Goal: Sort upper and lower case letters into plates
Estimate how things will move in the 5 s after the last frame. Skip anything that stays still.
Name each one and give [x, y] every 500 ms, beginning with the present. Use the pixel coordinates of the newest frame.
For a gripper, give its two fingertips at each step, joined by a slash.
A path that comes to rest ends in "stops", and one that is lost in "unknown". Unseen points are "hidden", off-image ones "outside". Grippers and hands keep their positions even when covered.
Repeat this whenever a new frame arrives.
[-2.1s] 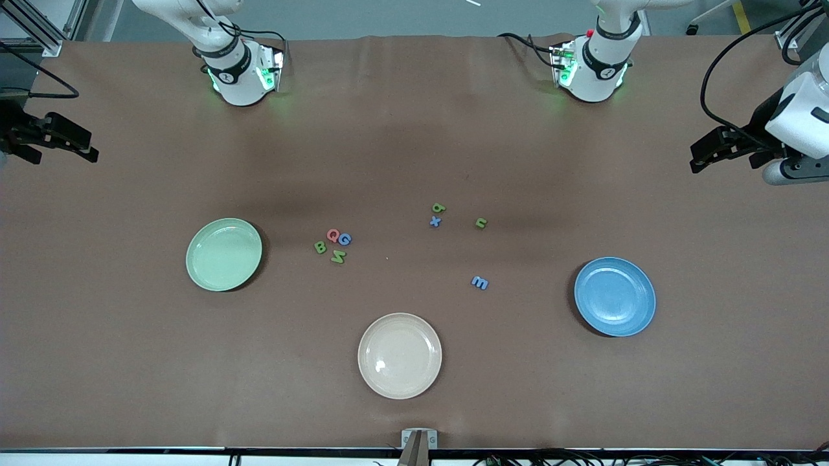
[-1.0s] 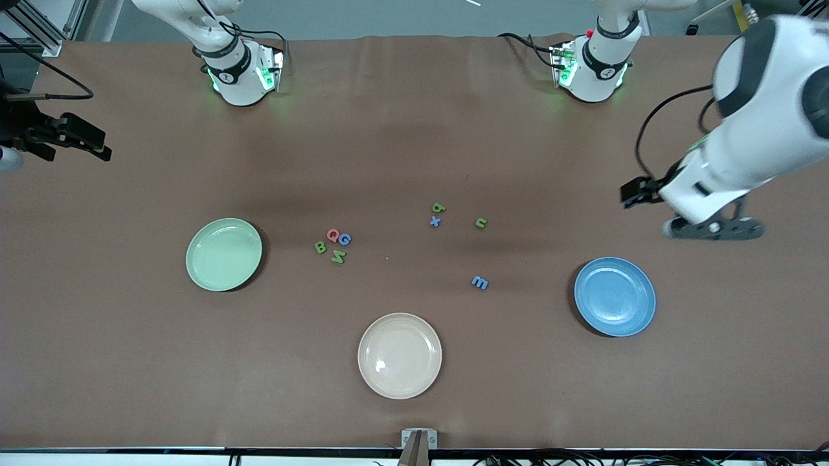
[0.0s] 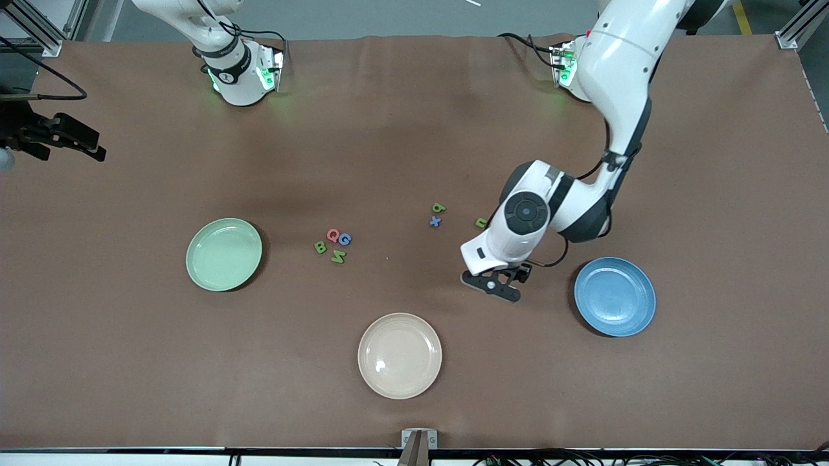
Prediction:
robot's left gripper: [475, 266]/[506, 279] [468, 271]/[495, 284] [466, 278]/[489, 289] [470, 283]/[484, 290] [503, 291]/[517, 297] [599, 299]/[615, 304] [619, 296]/[635, 301] [601, 292]/[637, 303] [535, 268]/[570, 274] [507, 246]/[540, 253] [475, 223]/[503, 230]
robot's right gripper: [51, 156]/[102, 156] [48, 154]/[100, 155] [74, 195]/[121, 196] [138, 233]/[179, 238] [234, 254]/[270, 263] [291, 263]/[324, 272] [311, 257]/[337, 264] [319, 256]/[344, 262] [327, 255]/[351, 260] [332, 256]/[351, 260] [333, 257]/[344, 260]

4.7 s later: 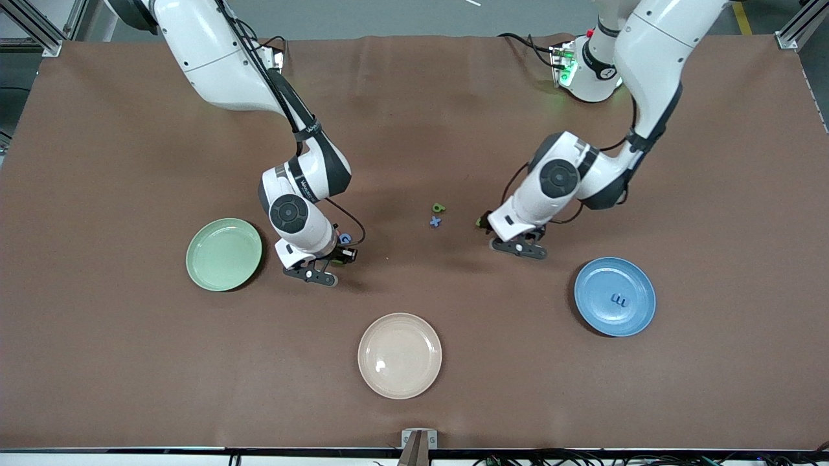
green letter N: hidden [306, 256] [255, 249] hidden [229, 239] [230, 239] hidden [231, 239] stops
robot's left gripper: [489, 233]/[520, 240] [471, 218]/[497, 225] [470, 217]/[493, 222] [467, 220]/[487, 225] [472, 222]/[484, 225] [493, 237]/[502, 238] [559, 277]/[569, 277] [599, 289]/[609, 289] [587, 291]/[617, 290] [514, 271]/[550, 268] [447, 230]/[480, 230]
robot's right gripper: [334, 257]/[346, 260] [315, 259]/[327, 262] [247, 254]/[260, 255] [219, 242]/[231, 243] [222, 240]/[234, 240] [214, 241]/[241, 241] [250, 243]/[283, 248] [299, 244]/[327, 258] [312, 241]/[335, 255] [314, 242]/[332, 254] [317, 245]/[328, 252]

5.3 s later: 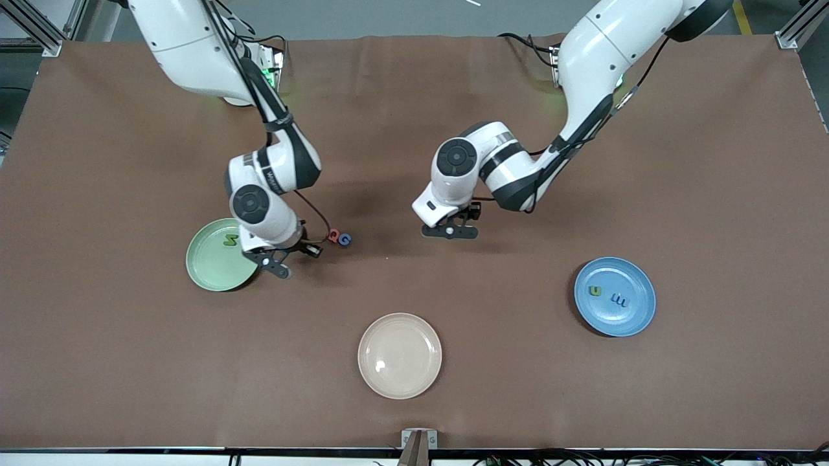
red letter Q: [333, 234] [333, 234] [333, 234] [333, 234] [333, 234] [333, 234] [333, 234] [333, 234] [333, 234] [304, 240] [245, 252]
robot's left gripper: [433, 218]/[462, 220] [420, 211]/[444, 214] [421, 216]/[443, 219] [422, 217]/[441, 219] [426, 223]/[444, 226] [426, 223]/[441, 225] [428, 223]/[436, 224] [447, 246]/[456, 246] [510, 286]/[520, 285] [570, 296]/[580, 296] [615, 293]/[624, 293]
robot's right gripper: [303, 247]/[313, 253] [242, 253]/[254, 257] [230, 254]/[242, 257] [228, 252]/[249, 257] [230, 249]/[262, 256] [301, 241]/[331, 253] [304, 241]/[333, 252] [320, 229]/[348, 242] [324, 228]/[347, 238] [321, 234]/[332, 238] [240, 250]/[252, 252]

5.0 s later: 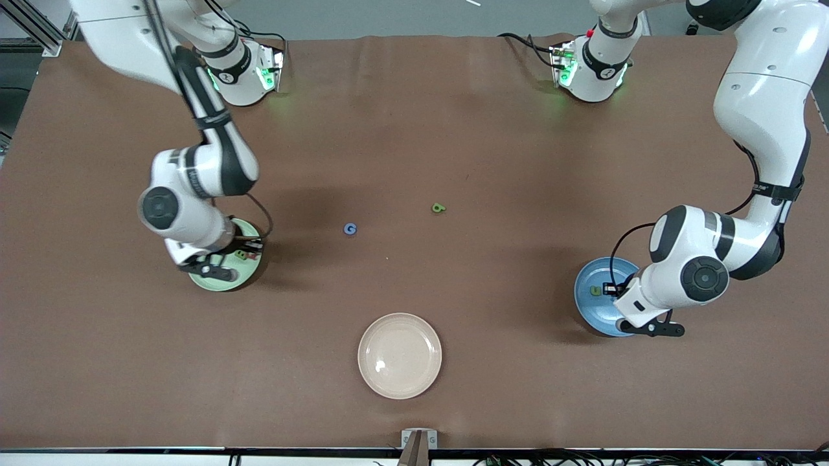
red letter Q: [250, 251] [211, 259] [214, 261] [215, 263] [215, 263] [215, 263] [215, 263] [215, 263] [215, 263] [215, 263] hidden
robot's left gripper: [613, 294]/[623, 294] [612, 285]/[630, 286] [568, 277]/[604, 277] [502, 250]/[536, 244] [443, 227]/[471, 214] [435, 220]/[459, 207] [430, 213]/[451, 201] [431, 212]/[448, 203] [435, 212]/[443, 207] [465, 251]/[474, 247] [518, 285]/[528, 282]
robot's right gripper: [246, 249]/[259, 251] [200, 258]/[212, 259] [208, 259]/[220, 259] [202, 256]/[233, 258] [279, 244]/[311, 254] [331, 234]/[360, 245] [333, 230]/[359, 240] [339, 226]/[361, 235] [339, 228]/[352, 233] [269, 247]/[281, 250] [195, 258]/[207, 258]

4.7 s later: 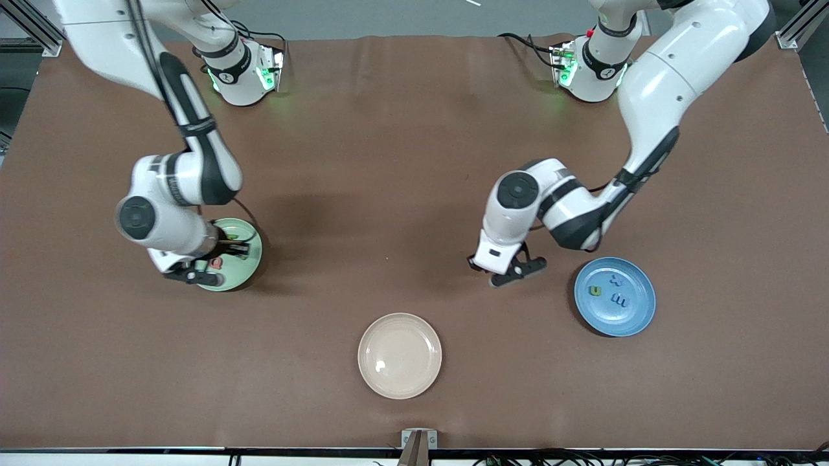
robot's left gripper: [484, 268]/[493, 264] [541, 293]/[551, 290] [586, 297]/[596, 296] [618, 292]/[628, 291] [609, 288]/[620, 287] [606, 286]/[616, 286] [604, 287]/[617, 286] [599, 289]/[626, 287] [610, 298]/[648, 296] [639, 296]/[684, 295] [686, 258]/[740, 250]
robot's right gripper: [236, 251]/[248, 253] [196, 261]/[208, 262] [213, 266]/[225, 265] [212, 266]/[226, 265] [199, 264]/[232, 263] [173, 250]/[209, 250] [127, 224]/[167, 225] [83, 211]/[129, 213] [65, 208]/[113, 211] [66, 200]/[114, 203] [68, 197]/[115, 200]

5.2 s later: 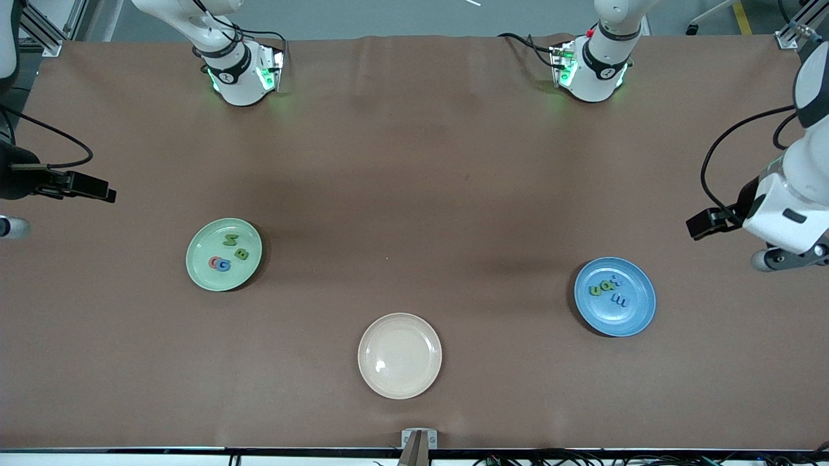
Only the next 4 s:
robot's left gripper: [695, 237]/[750, 227] [686, 220]/[741, 213] [686, 216]/[740, 209] [722, 185]/[777, 178] [698, 158]/[753, 152] [688, 153]/[742, 148] stops
robot's right gripper: [66, 194]/[113, 197] [50, 167]/[97, 171] [56, 149]/[106, 150] [50, 141]/[101, 142] [45, 136]/[96, 138] [38, 155]/[90, 156] stops

